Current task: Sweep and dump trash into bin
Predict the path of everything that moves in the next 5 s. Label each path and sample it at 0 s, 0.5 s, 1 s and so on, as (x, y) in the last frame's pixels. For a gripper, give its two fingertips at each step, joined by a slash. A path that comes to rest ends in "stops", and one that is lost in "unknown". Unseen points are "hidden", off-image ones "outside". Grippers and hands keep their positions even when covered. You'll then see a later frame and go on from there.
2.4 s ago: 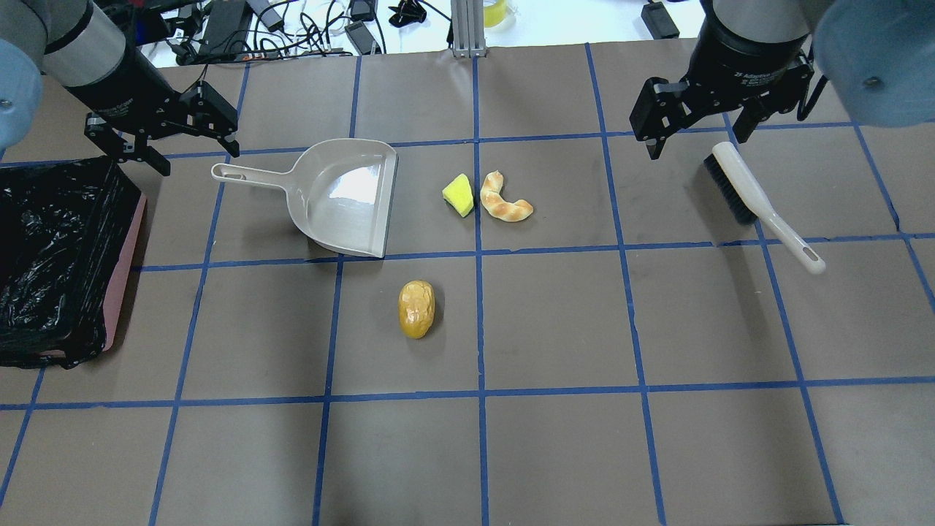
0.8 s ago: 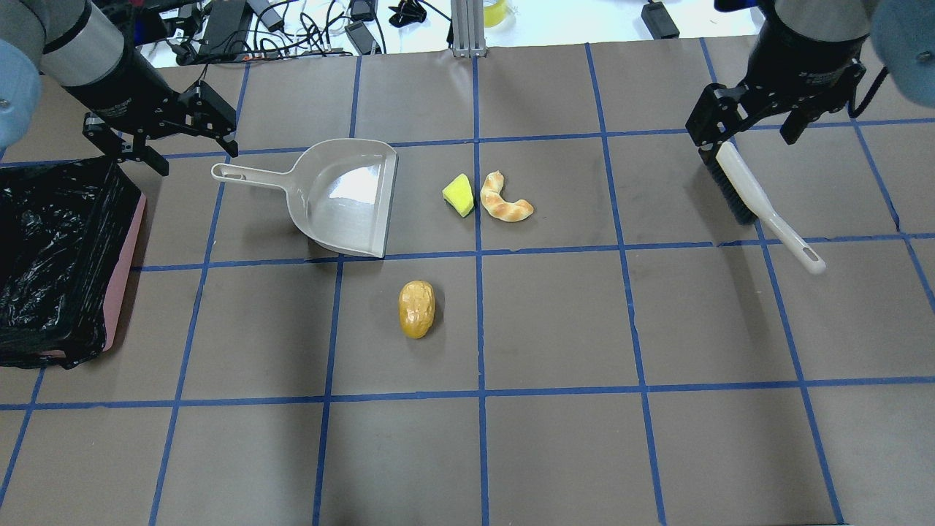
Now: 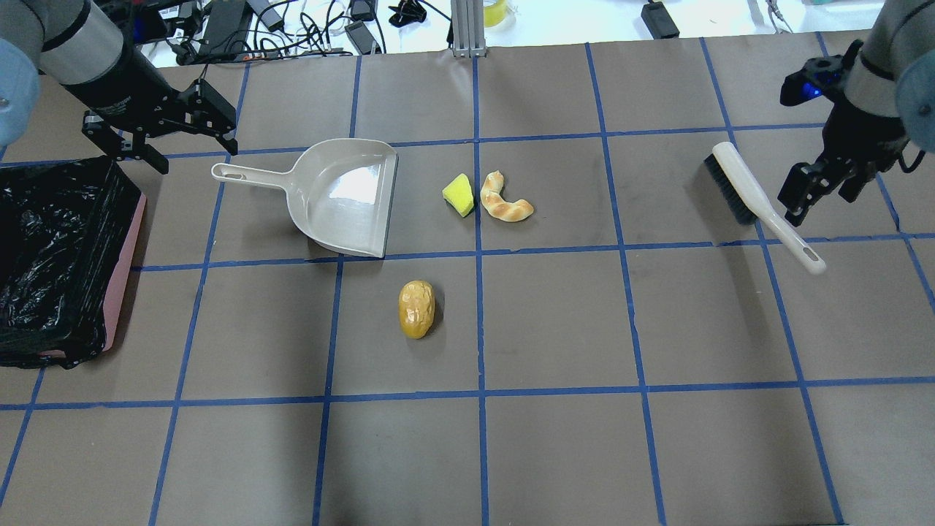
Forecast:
white dustpan: (333, 194) (333, 194) (333, 194) (333, 194) (333, 194) (333, 194) (333, 194) (334, 190) (335, 186) (334, 187) (319, 207)
white hand brush with black bristles: (752, 199) (752, 199) (752, 199) (735, 204) (722, 187) (646, 200) (562, 221) (471, 222) (369, 218) (325, 219) (368, 217)
yellow sponge piece: (459, 194) (459, 194) (459, 194) (459, 194) (459, 194) (459, 194) (459, 194) (416, 182) hidden hidden (310, 181)
croissant: (503, 200) (503, 200) (503, 200) (503, 200) (503, 200) (503, 200) (499, 200) hidden hidden hidden (324, 206)
robot's left gripper: (171, 169)/(234, 151) (171, 169)/(235, 151) (171, 165)/(234, 152) (180, 153)/(232, 166) (207, 128)/(226, 169) (238, 136)/(234, 178) (248, 149)/(242, 189) (253, 162)/(249, 193) (253, 171)/(251, 187) (252, 171)/(250, 186) (236, 187)/(233, 203)
robot's right gripper: (792, 222)/(844, 199) (782, 264)/(820, 241) (781, 266)/(808, 248) (788, 261)/(800, 253) (772, 245)/(788, 239) (664, 257)/(681, 253) (564, 287)/(581, 285) (481, 288)/(497, 287) (371, 286)/(388, 284) (321, 286)/(339, 284) (364, 284)/(384, 283)

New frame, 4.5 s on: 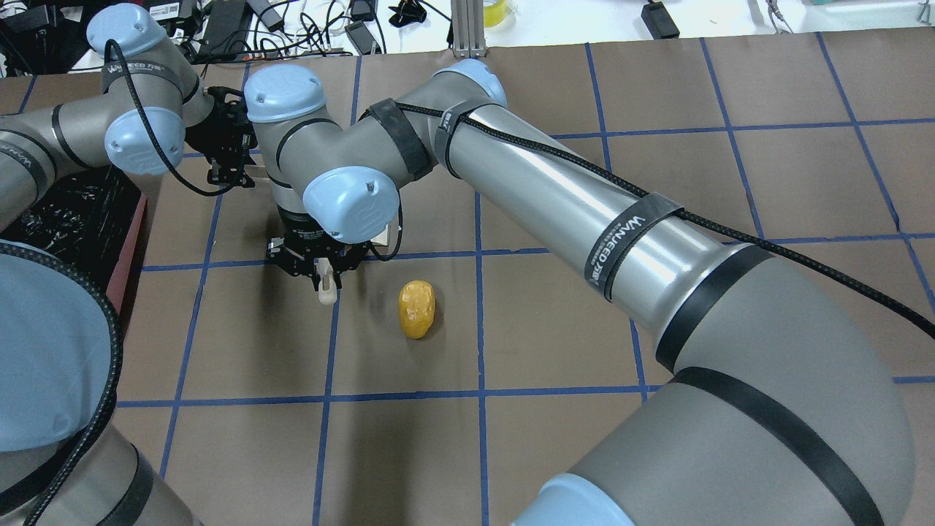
white dustpan: (335, 187) (319, 207) (318, 236) (318, 266) (318, 288) (319, 293) (320, 294) (321, 295) (323, 280) (309, 256) (246, 228)
white hand brush with black bristles: (324, 219) (367, 217) (386, 270) (401, 331) (383, 353) (325, 309) (341, 295) (356, 281) (489, 207) (616, 167) (701, 160)
yellow sponge piece: hidden (310, 181) (313, 207) (316, 238) (318, 257) hidden hidden hidden (324, 250) (306, 234) (241, 209)
croissant: hidden (324, 206) (331, 235) (338, 268) (343, 289) hidden hidden (320, 323) (320, 306) (306, 283) (247, 257)
yellow-brown potato: (416, 308) (416, 308) hidden hidden hidden hidden hidden (297, 297) (295, 286) (277, 267) (211, 243)
robot's left gripper: (253, 171)/(250, 186) (236, 187)/(233, 203) (235, 228)/(232, 245) (237, 259)/(234, 276) (236, 274)/(232, 292) (236, 276)/(232, 294) (237, 277)/(233, 294) (237, 276)/(234, 293) (237, 271)/(234, 289) (219, 260)/(218, 278) (163, 235)/(163, 252)
robot's right gripper: (321, 286)/(339, 285) (363, 284)/(384, 283) (437, 369)/(458, 371) (440, 456)/(460, 463) (378, 418)/(396, 422) (302, 370)/(320, 372) (314, 366)/(333, 366) (356, 344)/(375, 344) (469, 275)/(488, 274) (627, 235)/(647, 235) (728, 219)/(746, 217)

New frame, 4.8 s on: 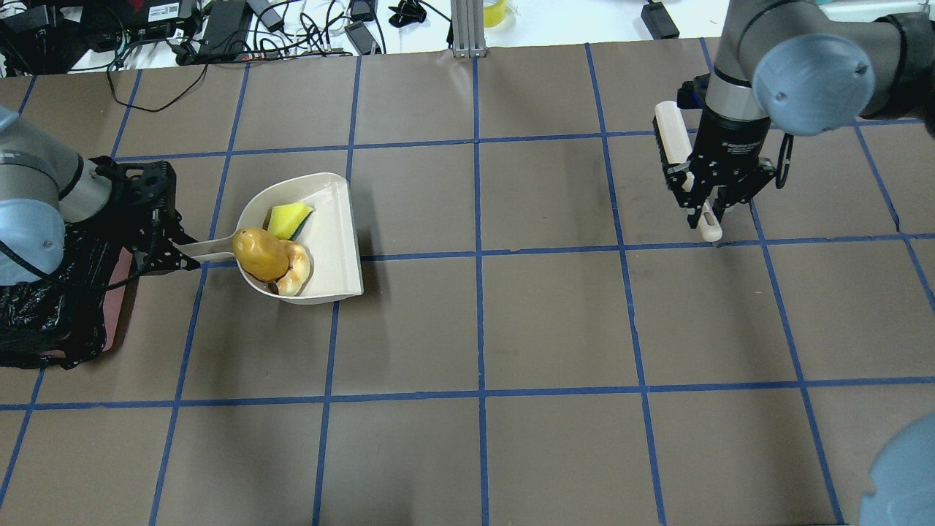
white dustpan: (294, 240) (189, 213) (83, 197) (18, 224) (0, 231) (0, 218) (1, 210) (3, 196) (26, 173) (121, 145) (219, 129)
white hand brush with black bristles: (682, 159) (724, 160) (753, 168) (751, 182) stops
yellow sponge piece: (289, 219) (181, 196) (65, 183) hidden hidden (3, 216) (42, 230) (69, 237) (69, 234) hidden (70, 221)
croissant: (292, 269) (192, 242) (84, 225) hidden (15, 267) (47, 259) (69, 254) stops
yellow-brown potato: (260, 253) (152, 232) (39, 221) hidden hidden (7, 281) (7, 295) (7, 305) stops
robot's left gripper: (197, 250)/(197, 267) (103, 224)/(104, 241) outside outside outside outside outside outside outside outside (145, 104)/(142, 123)
robot's right gripper: (691, 225)/(709, 224) (760, 215)/(777, 213) (774, 229)/(790, 228) (771, 236)/(789, 234) (760, 215)/(817, 210) (753, 164)/(819, 153) (714, 139)/(790, 131) (701, 140)/(780, 134) stops

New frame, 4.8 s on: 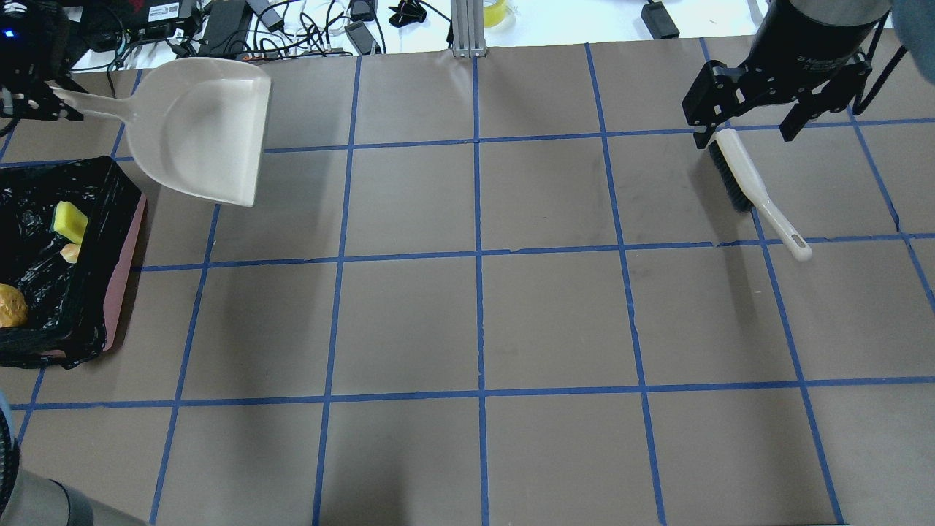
white dustpan: (191, 127) (253, 132) (314, 138) (368, 144) (391, 159) (397, 167) (399, 167) (391, 171) (382, 175) (346, 183) (341, 185)
robot's left gripper: (84, 99)/(80, 119) (203, 117)/(201, 135) (249, 129)/(249, 145) (280, 141)/(280, 156) (302, 153)/(302, 169) (310, 162)/(310, 177) (314, 162)/(314, 177) (316, 163)/(316, 178) (308, 158)/(307, 174) (259, 160)/(256, 176) (249, 164)/(245, 179)

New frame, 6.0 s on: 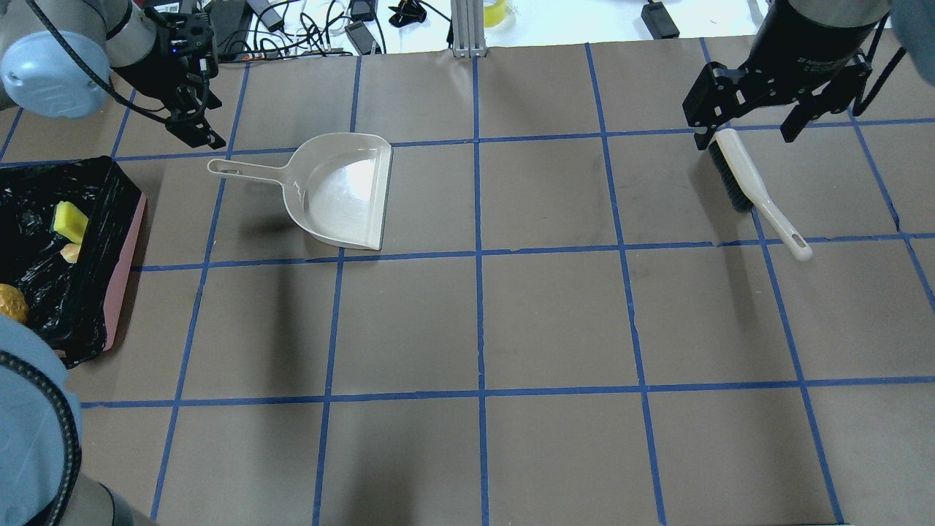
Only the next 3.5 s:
robot's left gripper: (218, 110)/(222, 145) (237, 95)/(263, 132) (263, 110)/(307, 138) (258, 135)/(315, 149) (254, 142)/(316, 146) (244, 149)/(310, 147) (222, 156)/(293, 154) (214, 158)/(287, 157)
robot's right gripper: (701, 144)/(781, 137) (701, 144)/(781, 137) (701, 143)/(780, 137) (701, 143)/(780, 137) (700, 144)/(780, 137) (704, 140)/(784, 133) (688, 139)/(769, 134) (677, 143)/(756, 138)

